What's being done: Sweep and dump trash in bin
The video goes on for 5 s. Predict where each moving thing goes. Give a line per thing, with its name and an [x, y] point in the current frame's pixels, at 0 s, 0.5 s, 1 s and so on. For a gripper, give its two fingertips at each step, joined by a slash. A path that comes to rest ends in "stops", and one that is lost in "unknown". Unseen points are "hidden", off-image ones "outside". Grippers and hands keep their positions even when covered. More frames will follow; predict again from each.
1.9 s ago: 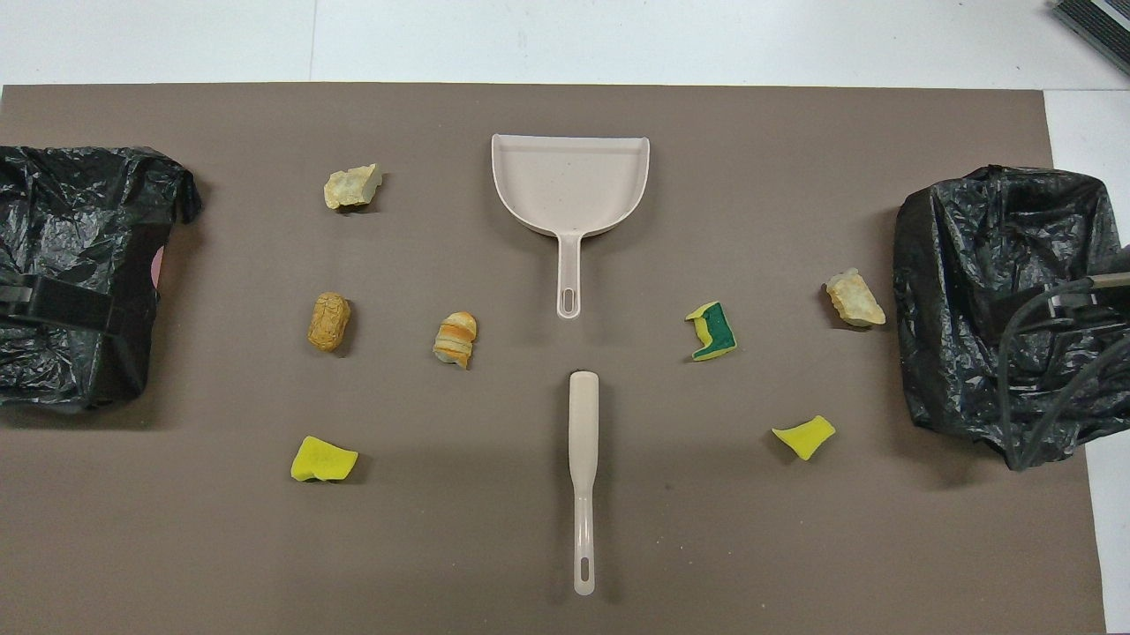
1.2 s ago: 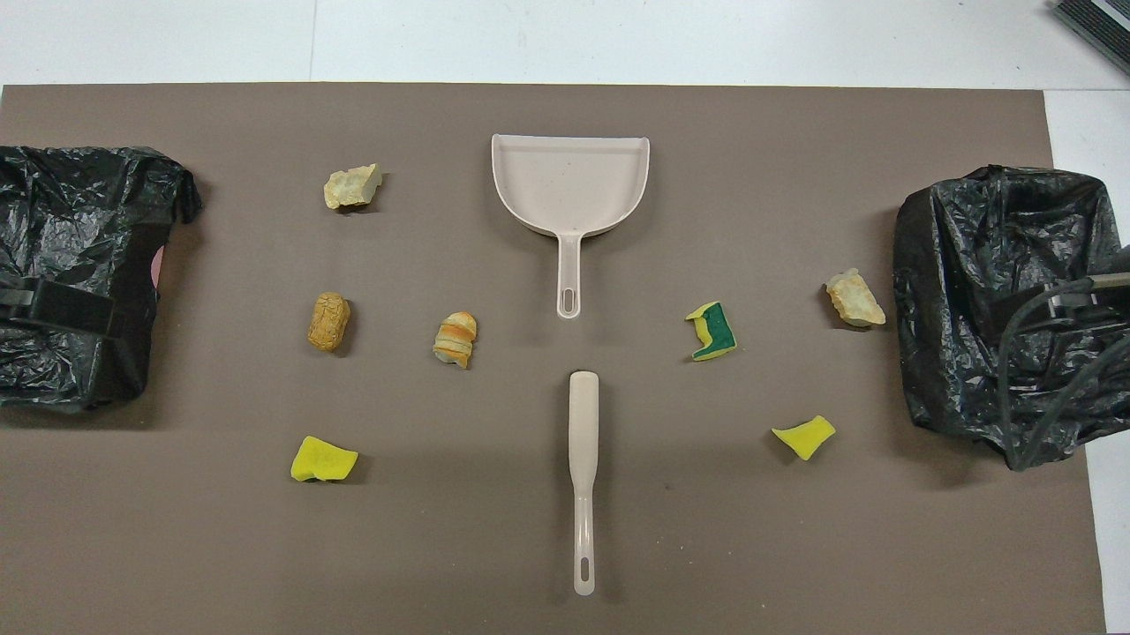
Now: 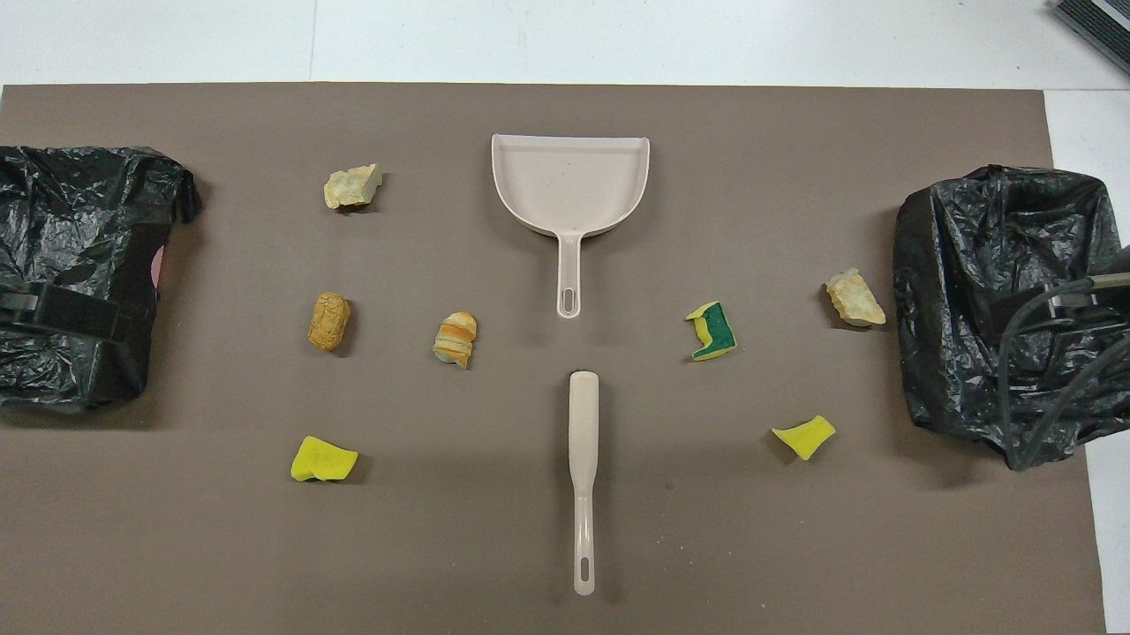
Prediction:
beige dustpan: [570, 196] [570, 196] [570, 196] [570, 196] [570, 196] [570, 196] [570, 196] [570, 196] [576, 189] [600, 178] [669, 158]
left gripper: [118, 309]/[115, 333] [127, 311]/[122, 336] [157, 323]/[151, 348] [194, 355]/[187, 381] [225, 386]/[216, 412] [443, 473]/[439, 500] [541, 542]/[560, 553] [570, 562]/[595, 563] [574, 557]/[593, 557] [572, 553]/[591, 554] [562, 542]/[581, 544]
right gripper: [991, 300]/[994, 326] [959, 308]/[962, 334] [892, 293]/[897, 319] [817, 263]/[822, 289] [772, 244]/[777, 271] [630, 246]/[656, 251] [572, 259]/[606, 259] [559, 272]/[585, 272] [568, 270]/[587, 270] [602, 256]/[621, 254] [689, 233]/[709, 227]

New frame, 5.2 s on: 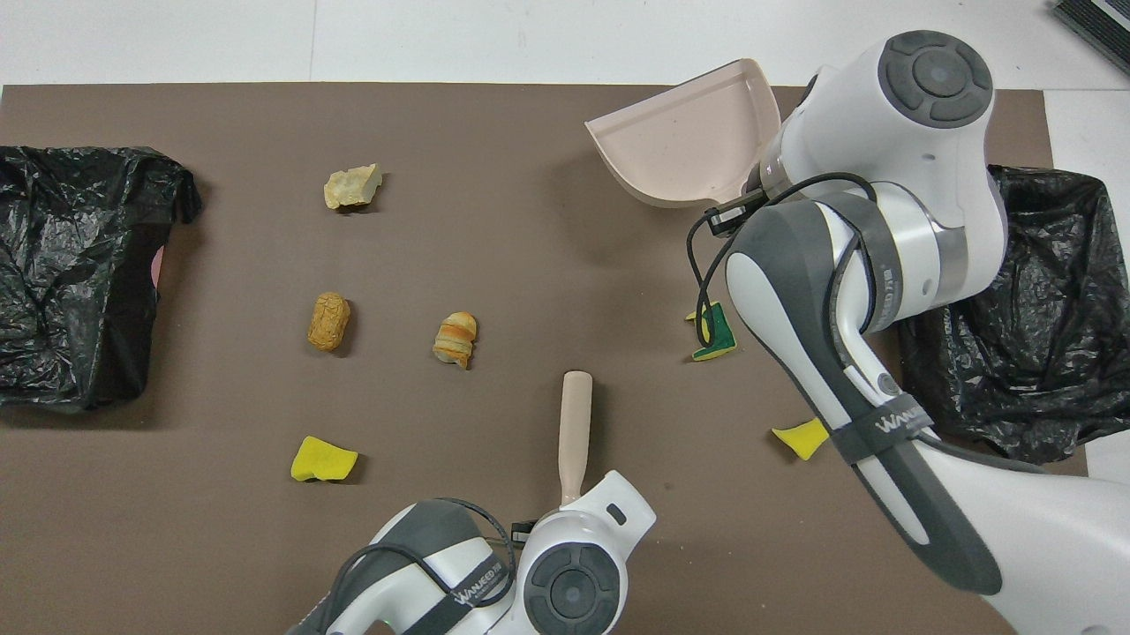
beige dustpan: [696, 150] [678, 246] [661, 288] [636, 321] [631, 344] [628, 354] [604, 359] [578, 365] [579, 367] [591, 375] [588, 382]
beige hand brush: [570, 478] [460, 467] [363, 467] [276, 505] [276, 526] [328, 505] [393, 473] [447, 445] [430, 437] [423, 420] [469, 418]
yellow sponge piece: [323, 460] [323, 460] hidden [323, 460] [323, 460] [344, 451] [411, 432] [470, 418] [472, 418] [473, 418] [512, 428]
striped mini croissant: [456, 339] [456, 339] [456, 339] [456, 339] [456, 339] [456, 339] [456, 339] [457, 337] [459, 335] [463, 335] [516, 349]
left gripper: [558, 538]/[577, 540] [452, 522]/[471, 522] [362, 519]/[382, 515] [286, 552]/[305, 544] [296, 571]/[313, 559] [350, 549]/[366, 538] [404, 518]/[421, 511] [447, 492]/[464, 488] [429, 482]/[447, 479] [415, 465]/[432, 465] [455, 463]/[472, 466]
right gripper: [722, 224]/[742, 217] [746, 306]/[759, 291] [745, 327]/[753, 310] [721, 344]/[725, 326] [716, 354]/[717, 336] [713, 356]/[713, 339] [690, 360]/[689, 343] [665, 365]/[663, 347] [666, 366]/[664, 349] [675, 372]/[673, 355] [670, 378]/[668, 360]

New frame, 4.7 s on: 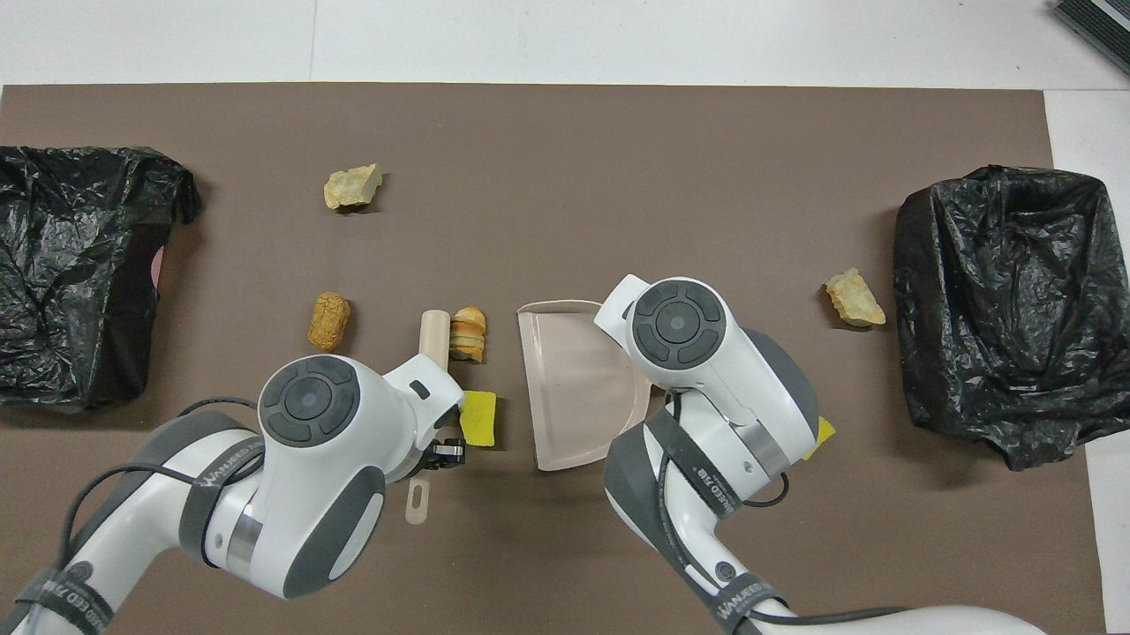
beige dustpan: [597, 379] [581, 383] [577, 385] [577, 386] [576, 386] stops
beige hand brush: [426, 413] [501, 423] [443, 394] [310, 352] [296, 355] [347, 379] [435, 403] [470, 407] [422, 357] [264, 226] [248, 193]
yellow sponge piece: [473, 418] [541, 435] [557, 439] [549, 437] [543, 435] [539, 434] stops
striped mini croissant: [466, 335] [555, 360] [577, 367] stops
brown oblong bread roll: [328, 321] [328, 321] [328, 321] [328, 321] [348, 324] [384, 331] [485, 350] [524, 362] stops
left gripper: [413, 457]/[431, 459] [486, 468]/[504, 471] [430, 438]/[448, 440] [296, 393]/[315, 395] [280, 395]/[299, 397] [329, 419]/[347, 422] [419, 445]/[437, 449] [455, 449]/[472, 452] [406, 397]/[425, 400] [231, 260]/[247, 270] [211, 223]/[225, 236]
right gripper: [680, 376]/[678, 358] [663, 380]/[661, 362] [659, 381]/[657, 363] [657, 392]/[657, 374] [655, 399]/[656, 382] stops

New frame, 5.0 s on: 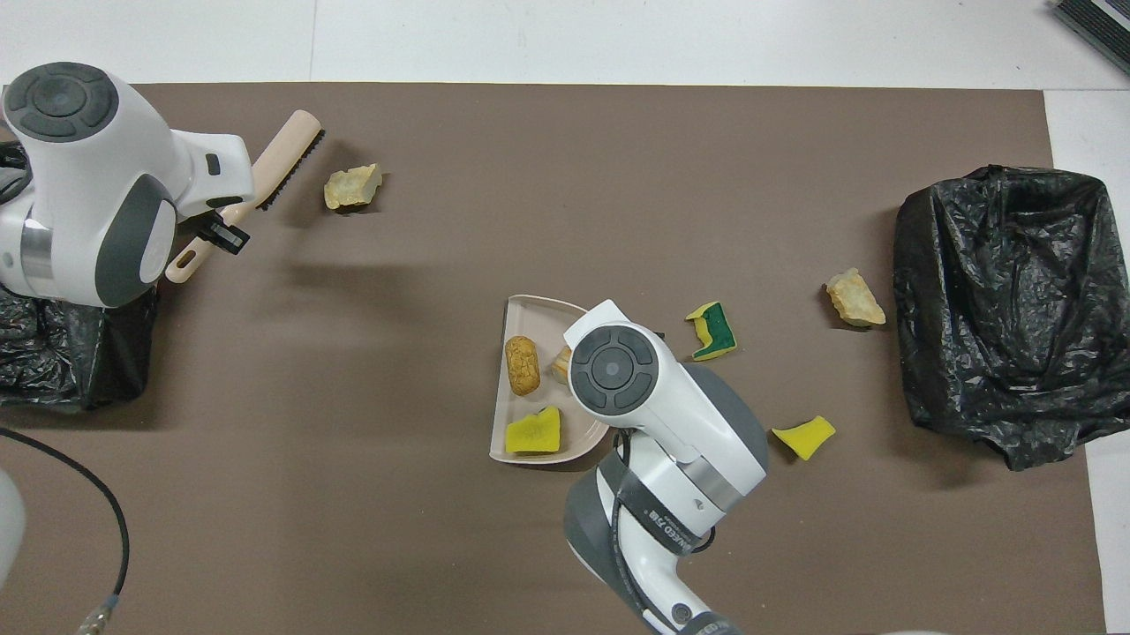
beige dustpan: [569, 383] [569, 383] [569, 383] [569, 383] [569, 383] [569, 382] [572, 378] [650, 348] [773, 317] [952, 299] [1058, 284]
beige hand brush: [249, 192] [270, 201] [312, 236] [383, 318] [416, 355] [463, 390] [455, 422] [435, 435] [466, 460] [533, 524] [533, 525]
yellow sponge piece: [533, 432] [533, 432] [533, 432] [533, 432] [534, 432] [539, 431] [554, 424] [637, 398] [763, 373] [935, 357] [1044, 342]
striped mini croissant: [570, 367] [570, 367] [570, 367] [570, 367] [570, 367] hidden hidden hidden [807, 297] [984, 285] [1094, 264]
brown oblong bread roll: [523, 363] [523, 363] [523, 363] [523, 363] [532, 371] [558, 386] [581, 384] [659, 350] [780, 317] [958, 301] [1072, 286]
pale pastry chunk: [353, 187] [358, 191] [388, 221] [459, 300] [490, 336] [532, 360] [550, 361] [617, 330] [732, 298] [910, 278] [1017, 264]
left gripper: [212, 222]/[226, 235] [227, 227]/[240, 242] [265, 259]/[278, 275] [338, 343]/[350, 357] [375, 382]/[388, 396] [429, 423]/[444, 434] [432, 458]/[449, 465] [420, 475]/[440, 478] [454, 504]/[473, 505] [524, 580]/[542, 580] [524, 582]/[542, 582]
right gripper: [650, 402]/[652, 385] [650, 402]/[652, 385] [650, 402]/[652, 385] [650, 402]/[652, 385] [650, 402]/[652, 385] [652, 401]/[653, 383] [656, 394]/[658, 376] [744, 355]/[744, 337] [881, 315]/[879, 296] [1077, 309]/[1077, 288] outside

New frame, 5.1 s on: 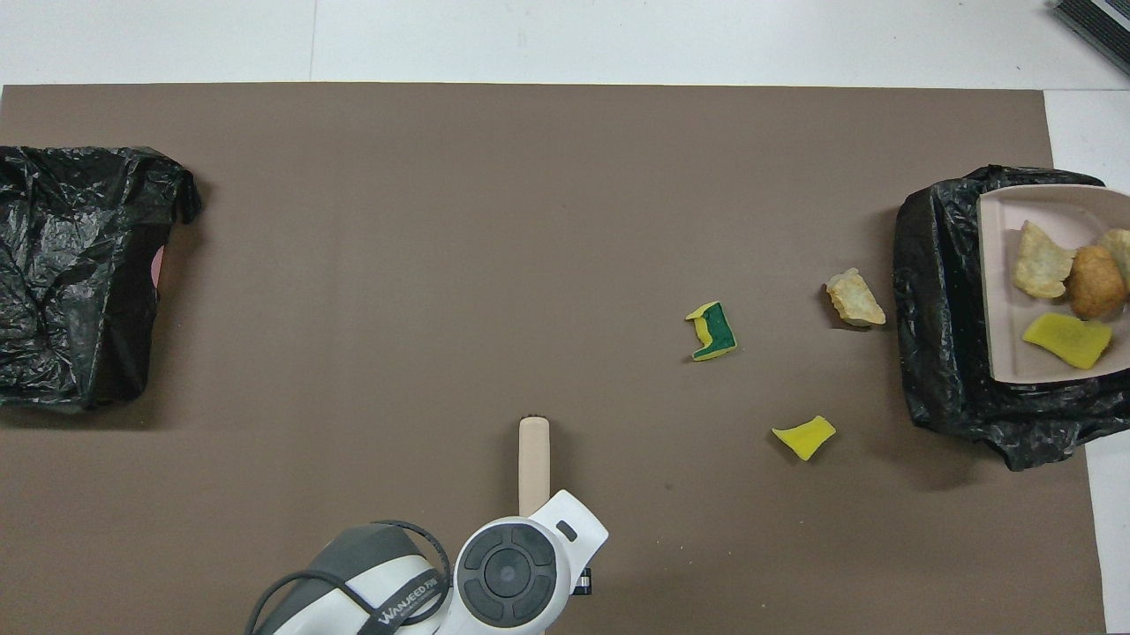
beige dustpan: [1081, 280] [1128, 281] [1128, 295] [1128, 296] [1128, 293] [1128, 268] [1128, 261] [1128, 250] stops
beige hand brush: [533, 526] [533, 526] [533, 526] [535, 531] [542, 549] stops
yellow sponge piece: [1068, 339] [1109, 341] [1103, 356] [1095, 361] [1100, 358] [1125, 348] [1128, 346] hidden hidden [1105, 346] [1090, 312]
striped mini croissant: [1118, 259] hidden hidden [1087, 290] [1040, 304] stops
brown oblong bread roll: [1096, 282] [1128, 284] [1116, 313] [1029, 330] [1010, 393] stops
pale pastry chunk: [1040, 261] [1085, 262] [1085, 270] [999, 269] stops
left gripper: [524, 582]/[542, 582] [524, 582]/[542, 582] [524, 582]/[542, 582] [527, 589]/[545, 589] [534, 609]/[552, 609] [532, 612]/[550, 610] [530, 612]/[552, 610] [534, 581]/[567, 580] [525, 499]/[543, 510] [455, 390]/[450, 414] [346, 336]/[341, 363]

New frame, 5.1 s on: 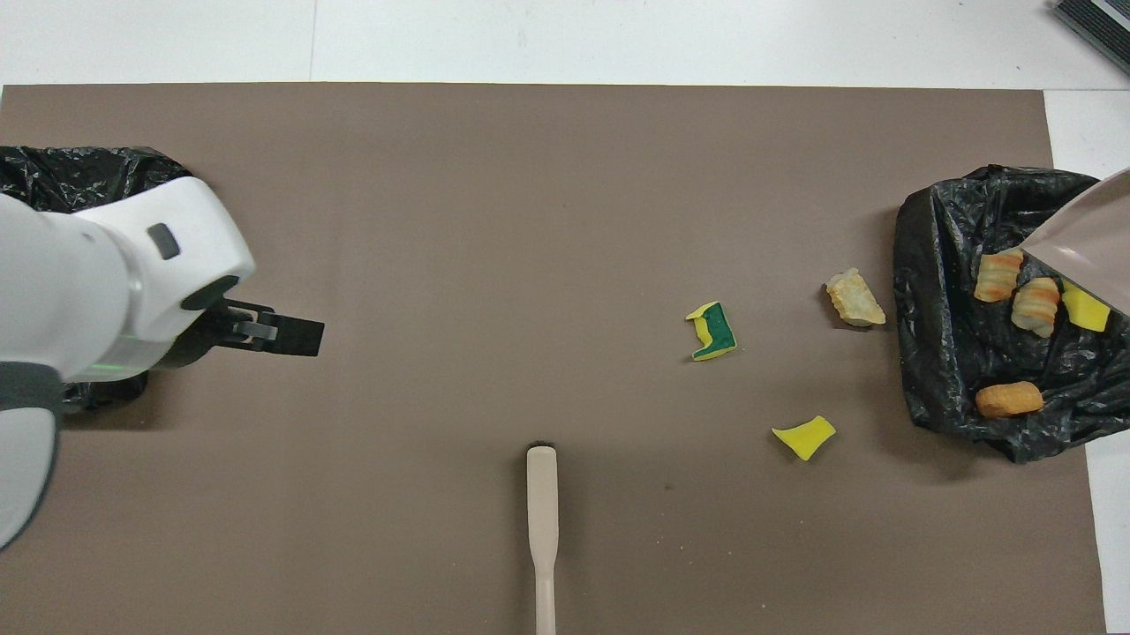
beige dustpan: [1128, 249] [1109, 284] [996, 298] [820, 265] [705, 255] [636, 253] [582, 256] [567, 258] stops
left gripper: [323, 326]/[318, 355] [201, 312]/[196, 340] [182, 307]/[177, 335] [124, 300]/[118, 327] [117, 301]/[111, 328] [111, 302]/[106, 328] [109, 302]/[104, 328] [110, 302]/[105, 328] [122, 303]/[116, 330] [125, 305]/[120, 331] [117, 293]/[111, 319]
right gripper: outside outside [1123, 310]/[1125, 289] [906, 334]/[918, 320] [729, 342]/[747, 336] [635, 338]/[655, 336] [577, 334]/[597, 333] [557, 335]/[588, 335] [565, 356]/[604, 356] [538, 478]/[577, 478] [526, 609]/[565, 609]

